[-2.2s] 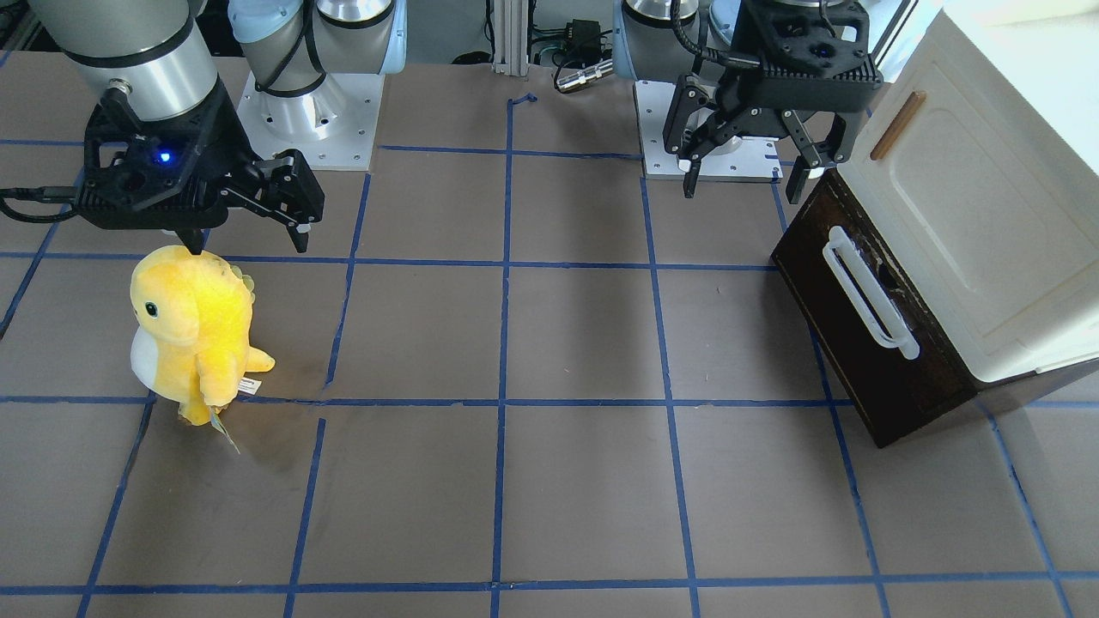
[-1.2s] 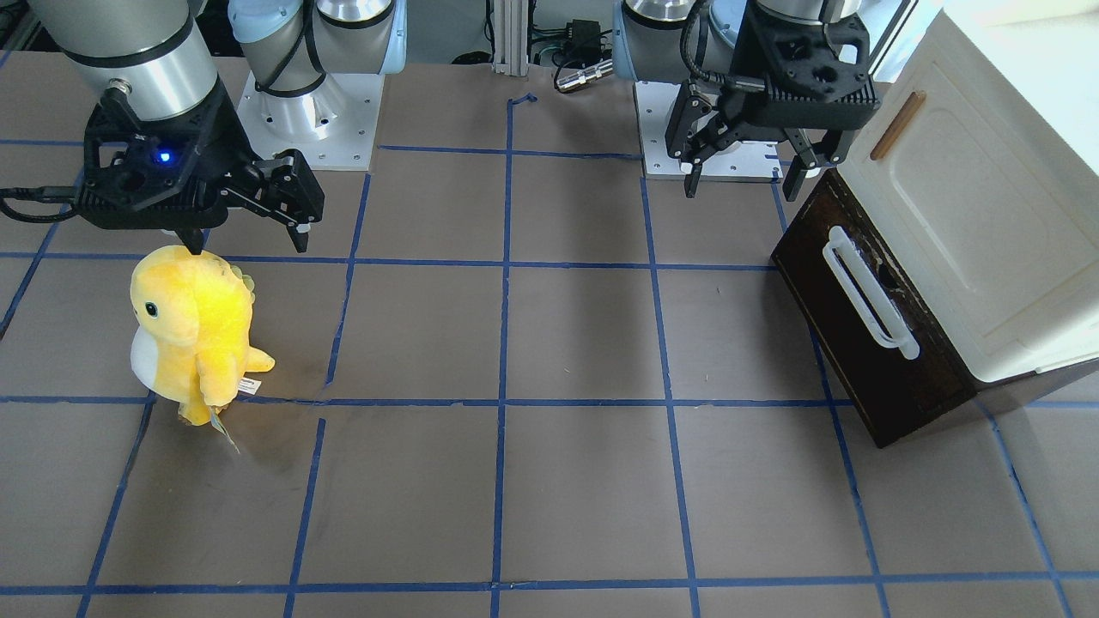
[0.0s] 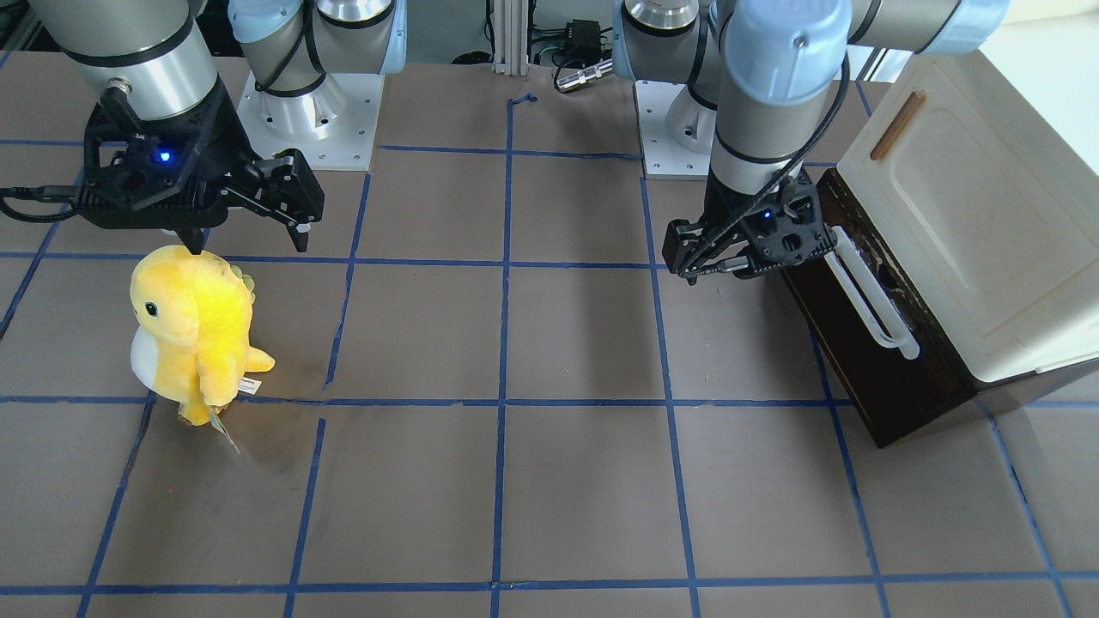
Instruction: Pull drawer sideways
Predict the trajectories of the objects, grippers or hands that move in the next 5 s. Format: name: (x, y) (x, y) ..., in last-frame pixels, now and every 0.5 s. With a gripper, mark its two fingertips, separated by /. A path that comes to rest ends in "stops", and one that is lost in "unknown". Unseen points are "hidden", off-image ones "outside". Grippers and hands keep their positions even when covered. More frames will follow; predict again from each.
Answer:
robot's left gripper: (758, 269)/(690, 296) (780, 281)/(714, 311) (797, 282)/(731, 312) (797, 284)/(731, 314) (798, 285)/(732, 316) (797, 285)/(732, 316) (798, 285)/(732, 315) (797, 283)/(731, 312) (802, 282)/(739, 311) (838, 286)/(780, 314) (862, 284)/(807, 307)

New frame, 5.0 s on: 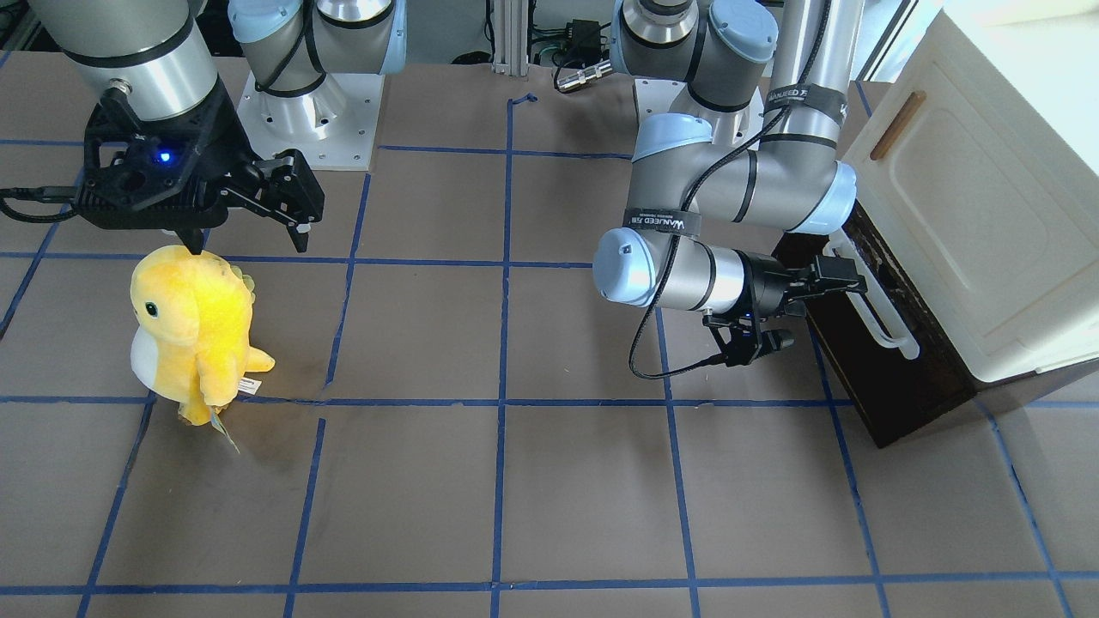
robot's left gripper: (862, 284)/(807, 307) (866, 282)/(812, 302) (872, 276)/(820, 298) (877, 276)/(827, 296) (878, 278)/(834, 296) (886, 277)/(845, 294) (887, 279)/(846, 296) (885, 279)/(844, 296) (882, 280)/(848, 294) stops

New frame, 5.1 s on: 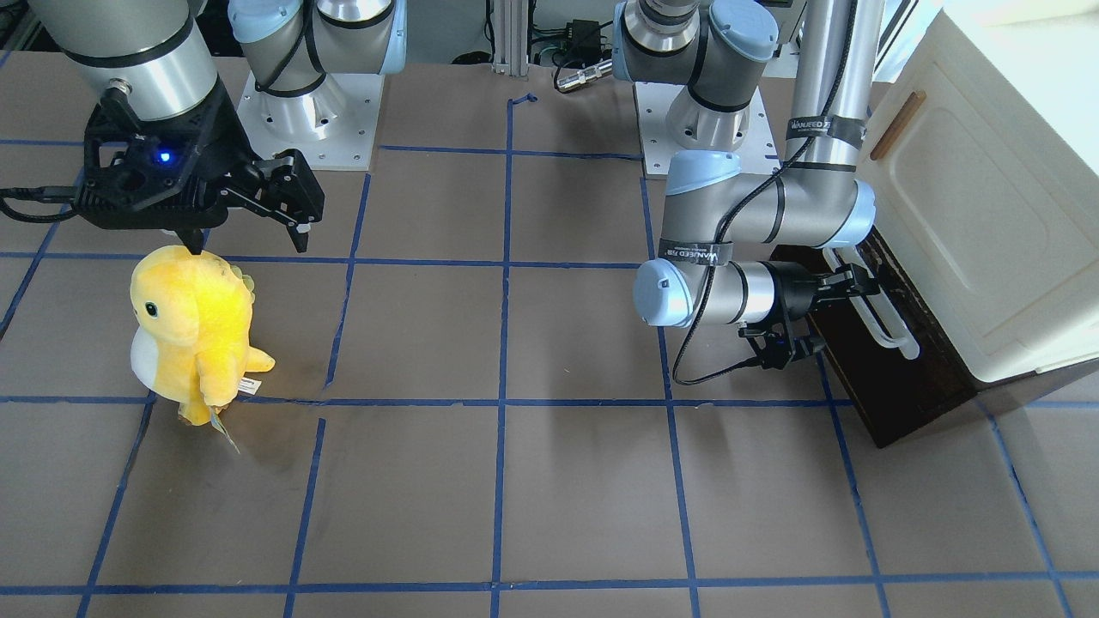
dark wooden drawer with white handle: (934, 292) (934, 292) (934, 292) (934, 292) (934, 293) (934, 294) (927, 297) (913, 301) (899, 305) (886, 308) (878, 309)
robot's left gripper: (876, 284)/(854, 293) (873, 284)/(853, 292) (870, 285)/(851, 293) (867, 287)/(854, 292) (867, 288)/(854, 293) (867, 291)/(854, 296) (856, 294)/(844, 299) (844, 297)/(831, 302) (825, 305)/(812, 310) (811, 308)/(799, 313) (802, 309)/(790, 313)

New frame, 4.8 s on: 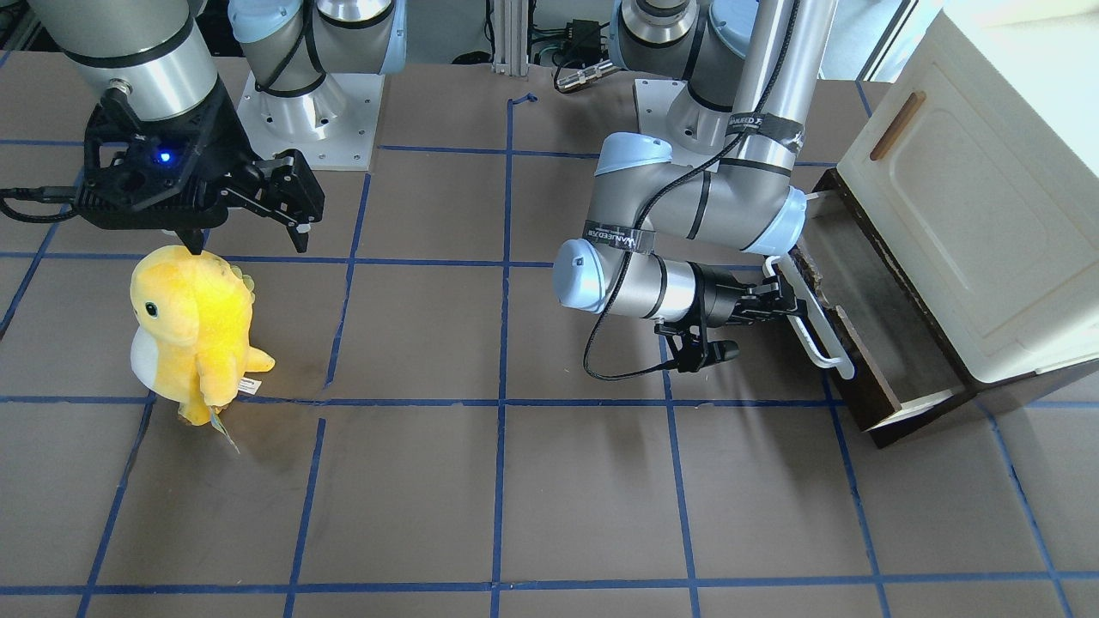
robot's left gripper: (805, 308)/(792, 313) (798, 310)/(786, 314) (796, 309)/(783, 314) (801, 305)/(772, 316) (789, 307)/(747, 320) (734, 300)/(671, 314) (725, 262)/(647, 269) (734, 217)/(649, 221) (754, 219)/(669, 214) (785, 232)/(699, 227) (782, 214)/(697, 211)

